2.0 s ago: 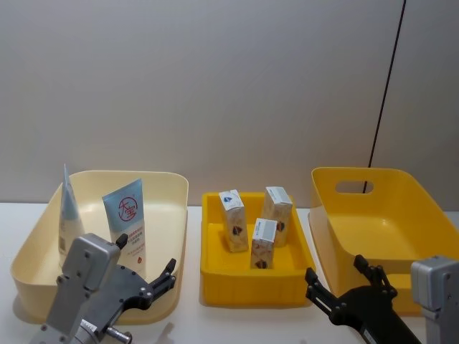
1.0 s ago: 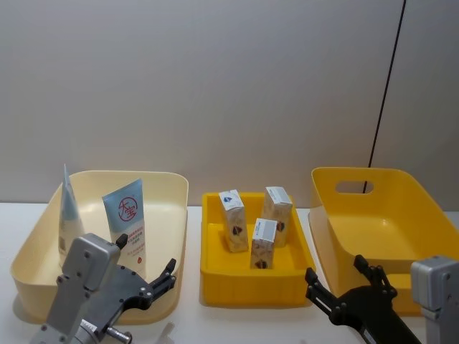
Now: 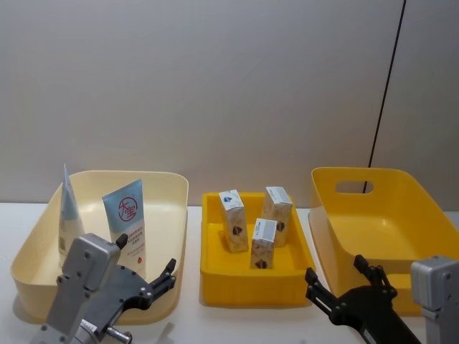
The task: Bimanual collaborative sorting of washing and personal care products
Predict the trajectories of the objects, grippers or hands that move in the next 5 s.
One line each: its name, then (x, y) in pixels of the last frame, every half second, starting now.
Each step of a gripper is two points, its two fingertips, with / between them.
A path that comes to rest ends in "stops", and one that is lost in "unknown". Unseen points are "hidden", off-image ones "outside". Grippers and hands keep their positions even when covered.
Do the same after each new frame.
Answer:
blue and white tube with red logo: (126, 229) (126, 229) (126, 229) (126, 229) (126, 228) (125, 227) (124, 227) (122, 218) (119, 207) (122, 199) (150, 205)
left gripper: (124, 236)/(173, 262) (110, 233)/(159, 255) (98, 229)/(146, 247) (97, 227)/(141, 242) (101, 226)/(138, 239) (103, 225)/(132, 235) (106, 224)/(127, 230) (104, 212)/(121, 217) (101, 197)/(115, 203) (104, 185)/(116, 192) (133, 190)/(143, 199)

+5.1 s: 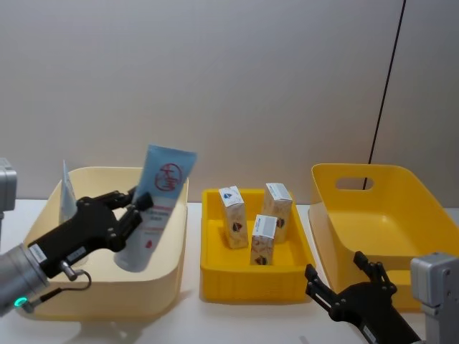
blue and white tube with red logo: (156, 206) (198, 223) (214, 228) (220, 231) (221, 231) (221, 231) (222, 231) (224, 231) (224, 231) (224, 232) (235, 228)
left gripper: (138, 191)/(148, 200) (179, 208)/(189, 219) (195, 212)/(205, 224) (200, 215)/(210, 227) (202, 216)/(212, 228) (202, 216)/(212, 228) (203, 216)/(213, 228) (204, 216)/(214, 228) (204, 216)/(214, 228) (205, 212)/(218, 231) (202, 205)/(224, 238)
right gripper: (310, 267)/(359, 254) (310, 267)/(359, 254) (303, 268)/(351, 254) (280, 271)/(325, 255) (250, 277)/(293, 257) (227, 283)/(269, 261) (207, 280)/(249, 259) (189, 272)/(232, 252) (188, 267)/(217, 253) (190, 266)/(211, 255) (201, 263)/(223, 252)

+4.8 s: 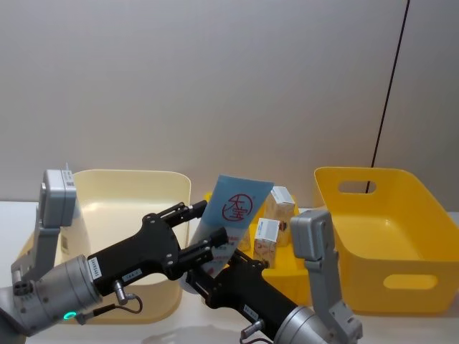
blue and white tube with red logo: (223, 232) (253, 221) (304, 194) (355, 168) (402, 156) (432, 160) (436, 183) (430, 214) (419, 238) (411, 242) (402, 247)
left gripper: (204, 207)/(223, 235) (199, 202)/(224, 242) (198, 201)/(224, 241) (197, 200)/(223, 240) (196, 199)/(223, 239) (196, 199)/(223, 239) (196, 201)/(223, 241) (196, 203)/(223, 243) stops
right gripper: (191, 267)/(211, 256) (217, 257)/(240, 245) (267, 222)/(293, 213) (316, 187)/(345, 181) (365, 173)/(396, 170) (404, 179)/(434, 178) (413, 189)/(446, 188) (414, 196)/(454, 195) (408, 195)/(455, 192) (397, 188)/(446, 185) (385, 181)/(437, 177)

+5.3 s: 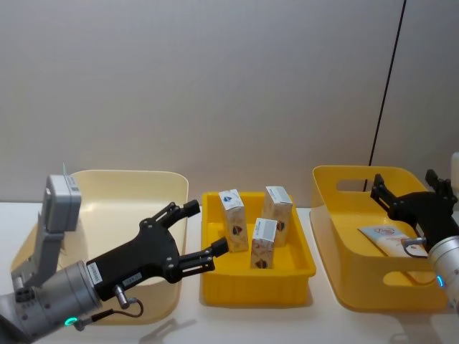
left gripper: (196, 206)/(224, 245) (184, 217)/(218, 252) (173, 227)/(212, 258) (153, 232)/(196, 261) (132, 236)/(179, 262) (127, 235)/(175, 260) stops
right gripper: (378, 177)/(431, 173) (354, 209)/(405, 202) (330, 242)/(379, 231) (317, 259)/(367, 247) (309, 271)/(359, 258) (295, 257)/(343, 244) (278, 242)/(325, 228) (263, 229)/(308, 218) (251, 227)/(296, 219) (244, 232)/(289, 224) (239, 236)/(283, 229)

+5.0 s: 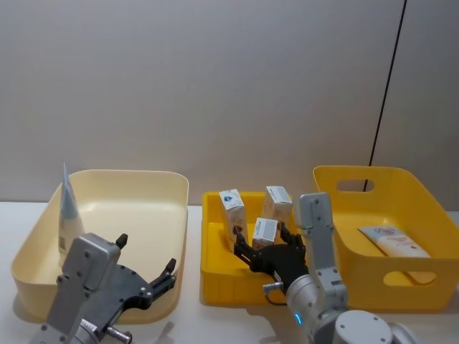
small patterned soap box: (263, 245) (263, 245) (265, 242) (267, 235) (291, 198) (351, 164) (394, 159) (413, 176) (394, 203) (384, 219) (369, 231)
right gripper: (239, 236)/(283, 229) (244, 233)/(280, 228) (250, 227)/(279, 223) (256, 217)/(279, 213) (283, 179)/(307, 176) (346, 147)/(373, 145) (389, 140)/(417, 140) (403, 154)/(433, 154) (383, 181)/(410, 181) (375, 194)/(409, 194) (366, 195)/(415, 197)

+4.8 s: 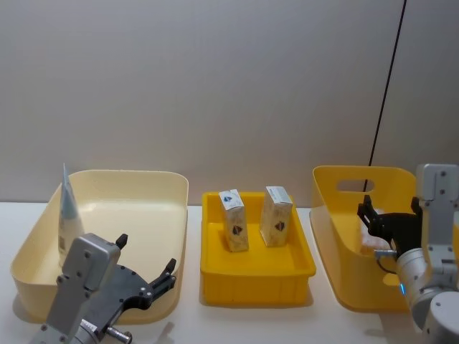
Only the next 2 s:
small patterned soap box: (374, 231) (359, 231) stops
right gripper: (367, 198)/(415, 199) (362, 190)/(415, 191) (359, 183)/(410, 185) (344, 209)/(394, 207) (320, 250)/(371, 241)

